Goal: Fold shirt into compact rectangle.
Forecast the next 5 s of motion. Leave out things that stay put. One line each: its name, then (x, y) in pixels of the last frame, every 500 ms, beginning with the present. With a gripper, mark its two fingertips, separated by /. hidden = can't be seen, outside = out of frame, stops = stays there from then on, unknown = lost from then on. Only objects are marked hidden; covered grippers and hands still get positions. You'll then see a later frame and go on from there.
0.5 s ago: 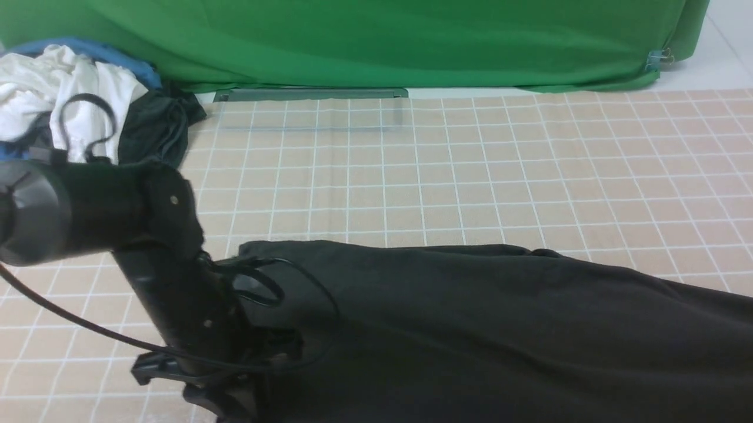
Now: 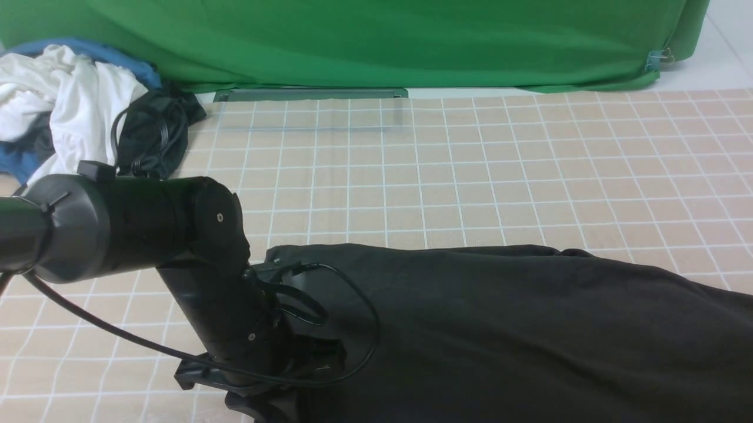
dark gray shirt: (497, 341) (494, 341) (491, 341) (479, 340) (454, 339) (431, 338) stops
robot's left gripper: outside (263, 385)/(312, 382) (300, 377)/(322, 374) (247, 392)/(250, 392) (181, 243)/(194, 243) (133, 204)/(145, 200) (136, 196)/(148, 192) (135, 197)/(149, 192) (134, 196)/(148, 192) (134, 196)/(148, 192) (130, 202)/(131, 201)
robot's right gripper: outside outside outside outside (727, 245)/(735, 246) (380, 245)/(390, 244) (303, 300)/(318, 297) (517, 233)/(520, 232) outside outside outside

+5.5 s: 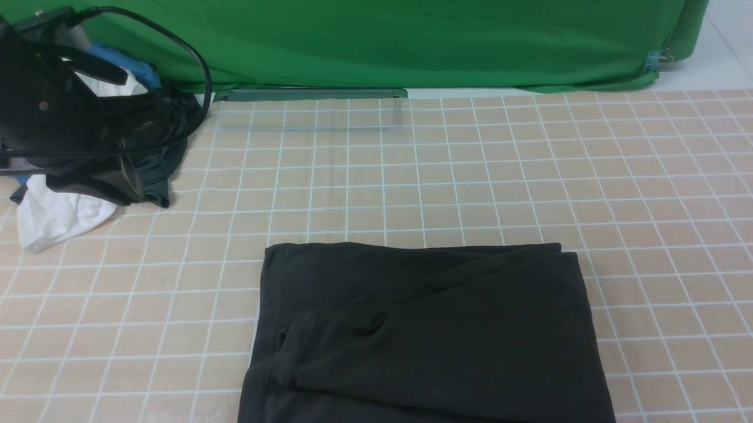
robot's left gripper: (131, 192)/(133, 191) (133, 179)/(134, 179) (81, 162)/(83, 162) (12, 291)/(14, 290) (63, 263)/(65, 263) (80, 326)/(82, 326) (43, 322)/(45, 322) (58, 356)/(60, 356) (44, 368)/(46, 368) stops

